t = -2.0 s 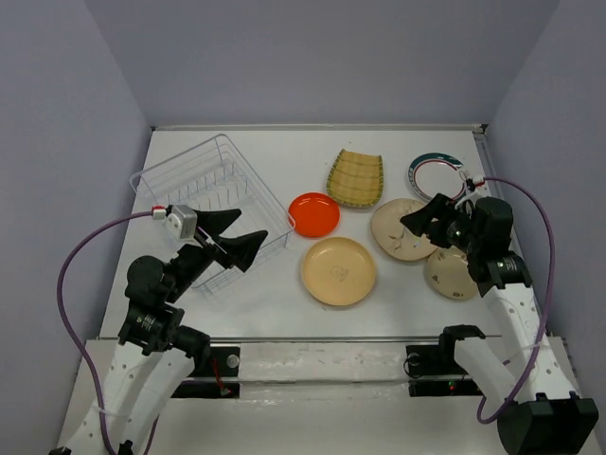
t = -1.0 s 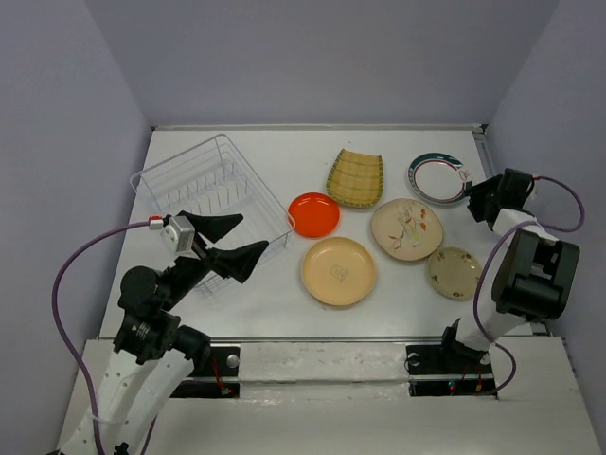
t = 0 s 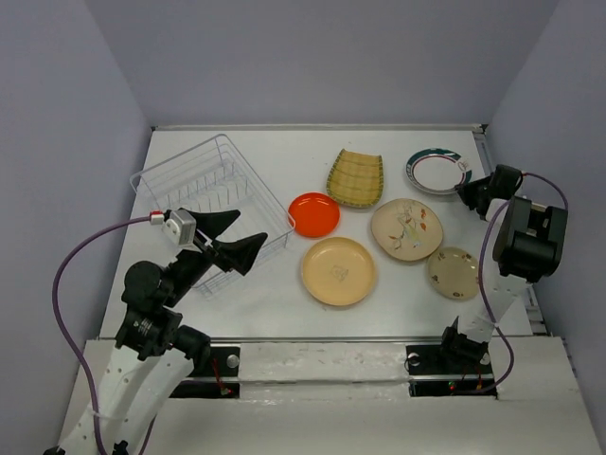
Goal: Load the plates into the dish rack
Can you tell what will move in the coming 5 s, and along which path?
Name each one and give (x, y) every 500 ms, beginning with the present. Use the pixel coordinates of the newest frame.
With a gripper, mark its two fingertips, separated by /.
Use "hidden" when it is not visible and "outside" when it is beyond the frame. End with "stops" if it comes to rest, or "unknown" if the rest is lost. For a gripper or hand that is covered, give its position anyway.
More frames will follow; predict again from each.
white plate with green rim: (438, 171) (385, 104) (274, 118) (239, 154) (234, 164) stops
beige plate with bird pattern: (406, 229) (406, 229) (406, 229) (406, 229) (406, 229) (406, 229) (406, 229) (406, 229) (403, 227) (408, 221) (408, 187)
left gripper: (240, 210)/(267, 234) (223, 208)/(254, 224) (173, 209)/(208, 220) (175, 214)/(209, 223) (177, 214)/(210, 224) (179, 214)/(212, 224) (181, 213)/(214, 223) (182, 213)/(215, 224) (184, 213)/(217, 225) (184, 213)/(217, 225) (180, 212)/(214, 220)
right gripper: (455, 187)/(457, 191) (410, 120)/(408, 132) (294, 110)/(294, 124) (236, 150)/(241, 153) (233, 163)/(242, 161) (260, 174)/(279, 166) (433, 191)/(430, 202) (437, 231)/(449, 244) (424, 227)/(437, 237) (433, 222)/(439, 227) (437, 187)/(440, 193)

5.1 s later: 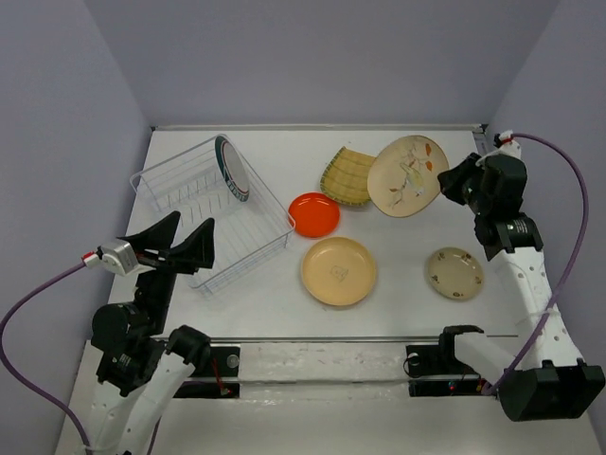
beige plate with bird pattern: (408, 176) (303, 151) (228, 152) (225, 158) (230, 155) (228, 162) (225, 167) stops
left gripper: (179, 211)/(213, 219) (169, 208)/(190, 210) (156, 208)/(160, 208) (156, 208)/(159, 208) (157, 207)/(161, 207) (158, 207)/(163, 207) (159, 207)/(165, 207) (158, 209)/(172, 206) (156, 213)/(182, 205) (155, 215)/(188, 204) (156, 214)/(191, 205)
right gripper: (437, 175)/(440, 182) (324, 136)/(328, 142) (231, 130)/(235, 133) (220, 152)/(226, 151) (228, 152)/(236, 150) (226, 154)/(234, 151) (220, 158)/(235, 150) (252, 173)/(270, 158) (310, 197)/(327, 172) (340, 213)/(355, 188) (330, 219)/(342, 206)

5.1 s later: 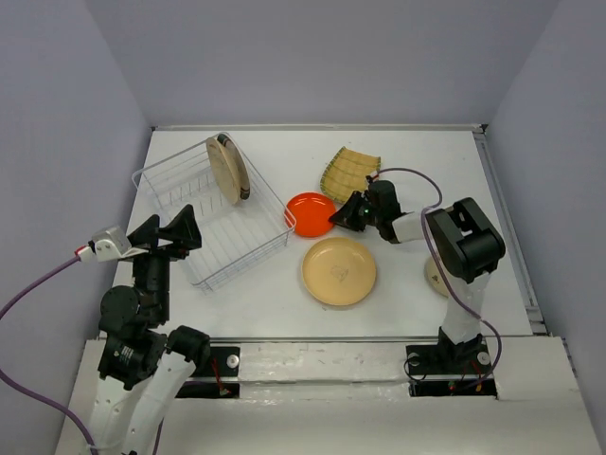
orange plate: (311, 214) (312, 198) (273, 151) (225, 151) (213, 164) (214, 171) (219, 179) stops
left gripper: (156, 214)/(191, 205) (155, 214)/(189, 205) (151, 217)/(185, 207) (139, 222)/(172, 208) (136, 223)/(169, 209) (138, 222)/(170, 208) (140, 220)/(173, 206) (142, 220)/(174, 206) (145, 218)/(177, 205) (149, 216)/(182, 204) (151, 215)/(185, 203)
right gripper: (329, 220)/(339, 209) (332, 203)/(337, 200) (295, 161)/(298, 155) (231, 158)/(236, 156) (213, 172)/(220, 170) (213, 182)/(221, 179) (208, 195)/(228, 187) (209, 193)/(249, 177) (249, 216)/(275, 186) (288, 239)/(292, 198) (290, 220)/(293, 183)

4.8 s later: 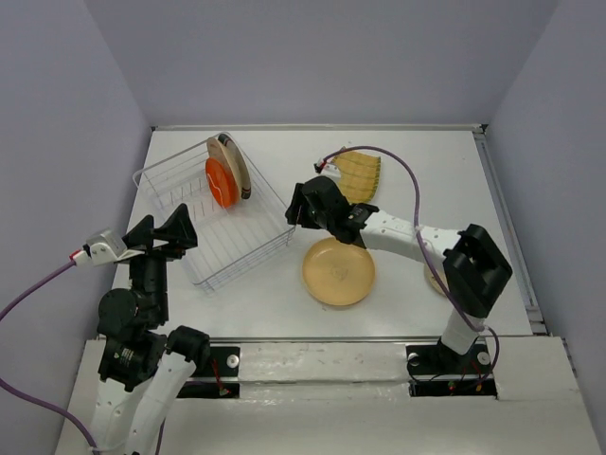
small cream floral plate: (454, 273) (454, 273) (454, 273) (454, 273) (454, 273) (454, 273) (436, 250) (423, 245) (417, 237) (358, 186) (266, 108)
left gripper: (151, 215)/(185, 204) (151, 214)/(185, 203) (151, 214)/(185, 203) (150, 217)/(183, 206) (146, 221)/(178, 213) (143, 225)/(174, 220) (143, 225)/(174, 220) (147, 222)/(179, 215) (149, 221)/(181, 215) (136, 221)/(169, 216) (115, 222)/(147, 216)
right gripper: (288, 223)/(297, 185) (294, 215)/(288, 180) (300, 206)/(287, 173) (363, 189)/(356, 169) (461, 231)/(454, 217) (486, 293)/(465, 251) (445, 264)/(438, 245) (453, 247)/(442, 229) (439, 253)/(432, 243) (380, 206)/(377, 198) (292, 125)/(292, 115)

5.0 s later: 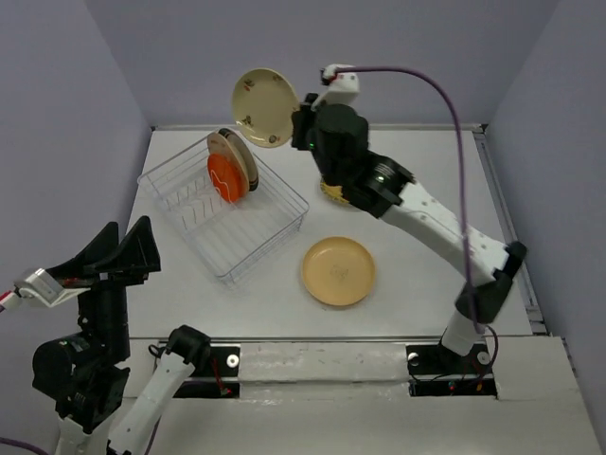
small cream floral plate: (266, 108) (196, 163) (201, 164) (204, 171) (207, 170) (208, 169) (216, 172) (215, 183) stops
left gripper: (115, 222)/(147, 216) (102, 230)/(131, 228) (126, 222)/(155, 218) (134, 219)/(165, 214) (138, 217)/(169, 213) (138, 217)/(170, 213) (138, 217)/(170, 213) (140, 216)/(172, 212) (147, 212)/(180, 206) (158, 208)/(192, 201) (165, 205)/(200, 198)
right gripper: (293, 125)/(293, 115) (196, 173)/(203, 172) (201, 174)/(208, 172) (204, 180)/(212, 177) (205, 183)/(224, 176) (205, 183)/(225, 176) (206, 184)/(231, 174) (204, 183)/(246, 171) (249, 182)/(290, 166) (324, 244)/(333, 233) (359, 279)/(355, 275)

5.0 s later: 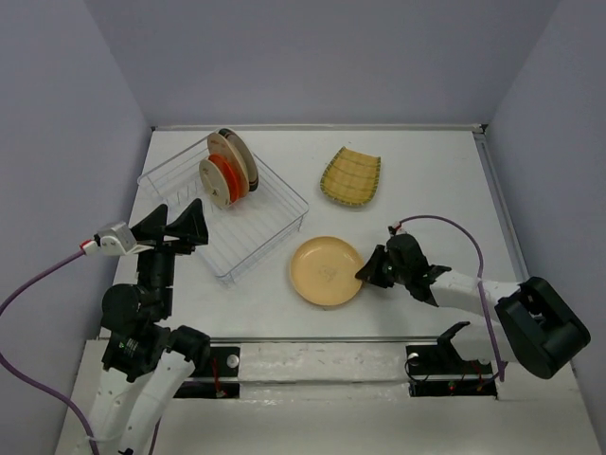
large yellow plate: (327, 271) (331, 229) (262, 173) (254, 182) (269, 199) (251, 187) (214, 164) (201, 164) (203, 169) (202, 179) (202, 183)
left gripper: (165, 205)/(200, 198) (164, 205)/(199, 200) (171, 205)/(202, 200) (216, 199)/(227, 198) (237, 207)/(242, 207) (184, 210)/(215, 207) (163, 226)/(198, 217) (157, 230)/(192, 218) stops
right gripper: (359, 279)/(355, 275) (365, 238)/(363, 232) (301, 173)/(301, 163) (296, 180)/(293, 174) (291, 192)/(287, 189) (271, 183)/(267, 179) (230, 162)/(229, 153) (203, 172)/(208, 168) (204, 179)/(210, 176) (202, 184)/(222, 177) (199, 183)/(244, 165)

